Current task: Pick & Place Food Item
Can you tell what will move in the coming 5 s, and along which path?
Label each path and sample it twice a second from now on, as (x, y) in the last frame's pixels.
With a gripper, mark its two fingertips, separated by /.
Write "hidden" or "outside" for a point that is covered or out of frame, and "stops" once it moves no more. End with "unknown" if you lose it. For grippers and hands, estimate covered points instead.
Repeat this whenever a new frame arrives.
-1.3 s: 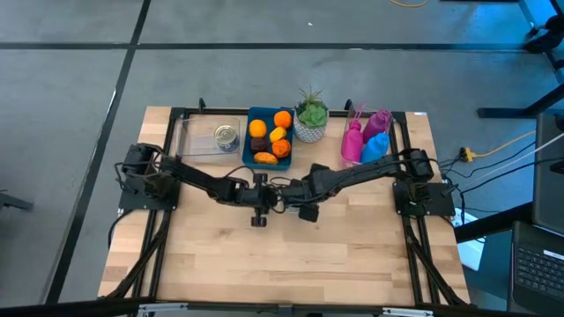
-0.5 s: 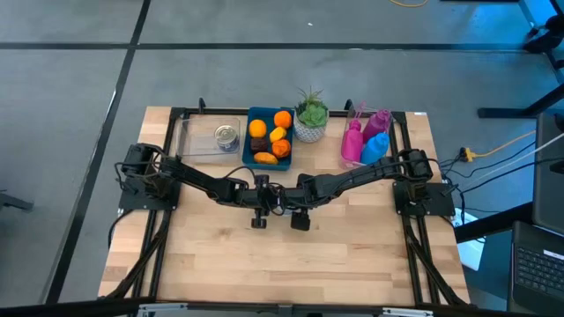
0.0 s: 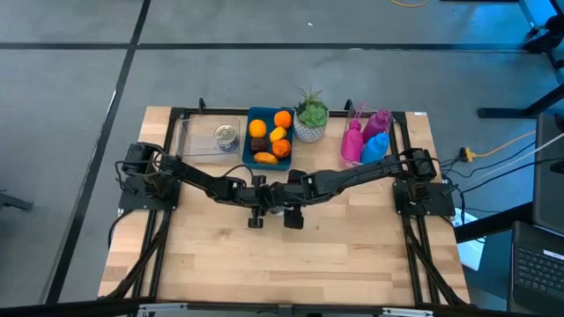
blue tin can: (279, 203) (279, 203) (279, 203) (279, 203) (285, 211) stops
robot's left gripper: (274, 202)/(273, 209) (277, 205)/(275, 213) (280, 206)/(278, 214) (277, 205)/(276, 213) (263, 194)/(263, 203) (239, 193)/(239, 202) (239, 194)/(239, 203) (264, 192)/(263, 201) (282, 168)/(288, 178) (286, 183)/(293, 194) (289, 189)/(298, 198)
robot's right gripper: (284, 210)/(286, 194) (277, 211)/(278, 194) (281, 213)/(281, 196) (279, 208)/(279, 190) (299, 203)/(295, 186) (300, 208)/(293, 192) (292, 216)/(284, 200) (314, 191)/(314, 172) (336, 188)/(341, 170) (363, 211)/(366, 193) (390, 220)/(396, 204)

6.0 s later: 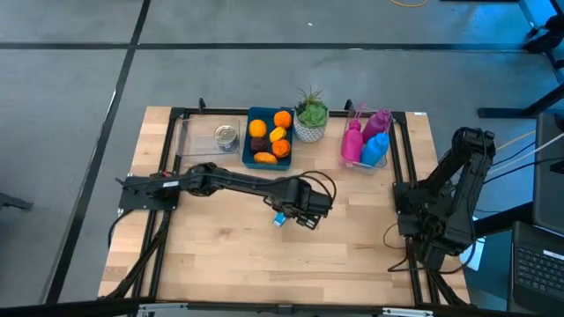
blue tin can: (283, 214) (283, 213) (283, 213) (283, 213) (283, 213) (283, 213) (283, 213) hidden hidden hidden (204, 122)
robot's left gripper: (286, 214)/(298, 221) (287, 205)/(300, 211) (286, 202)/(299, 206) (278, 209)/(292, 212) (279, 207)/(293, 210) (278, 211)/(291, 215) (274, 214)/(285, 218) (276, 208)/(282, 211) (266, 166)/(271, 170) (225, 139)/(231, 144) (206, 120)/(208, 125)
robot's right gripper: (412, 224)/(411, 207) (417, 224)/(414, 208) (416, 224)/(412, 208) (415, 223)/(411, 208) (415, 223)/(411, 208) (415, 223)/(411, 208) (415, 223)/(411, 208) (415, 223)/(411, 208) (408, 222)/(407, 206) (393, 222)/(397, 206) (368, 224)/(376, 210)

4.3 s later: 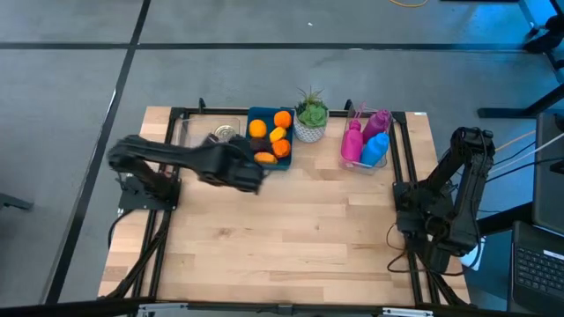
blue tin can: hidden hidden (200, 122) (202, 127) (215, 134) (225, 133) stops
robot's left gripper: (237, 149)/(243, 153) (216, 130)/(219, 136) (196, 118)/(196, 123) (200, 117)/(201, 123) (213, 126)/(212, 131) (225, 123)/(223, 128) (225, 125)/(223, 131) (223, 123)/(220, 135) (223, 123)/(220, 135) (221, 128)/(218, 140) (229, 116)/(230, 130)
robot's right gripper: (402, 221)/(403, 205) (379, 226)/(385, 211) (353, 216)/(361, 202) (331, 216)/(339, 202) (325, 219)/(333, 205) (324, 225)/(331, 210) (323, 230)/(329, 215) (324, 231)/(330, 217) (324, 231)/(330, 217) (324, 232)/(330, 218) (320, 217)/(328, 202)

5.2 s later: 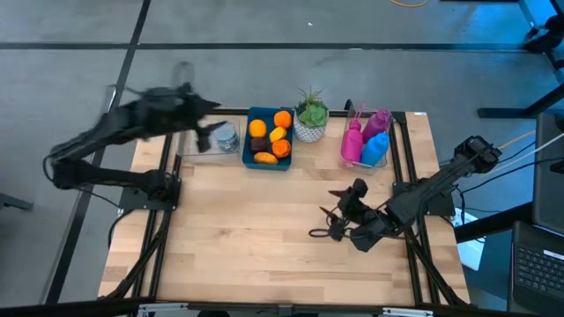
robot's left gripper: (224, 105)/(229, 120) (194, 140)/(196, 156) (199, 152)/(199, 167) (219, 164)/(215, 179) (228, 177)/(225, 191) (230, 185)/(227, 199) (230, 186)/(227, 200) (229, 189)/(226, 203) (230, 184)/(228, 198) stops
robot's right gripper: (320, 205)/(329, 191) (335, 228)/(338, 210) (351, 218)/(352, 202) (341, 222)/(336, 206) (347, 218)/(342, 203) (345, 215)/(341, 200) (346, 203)/(342, 190) (351, 201)/(347, 186) (359, 212)/(352, 197) stops

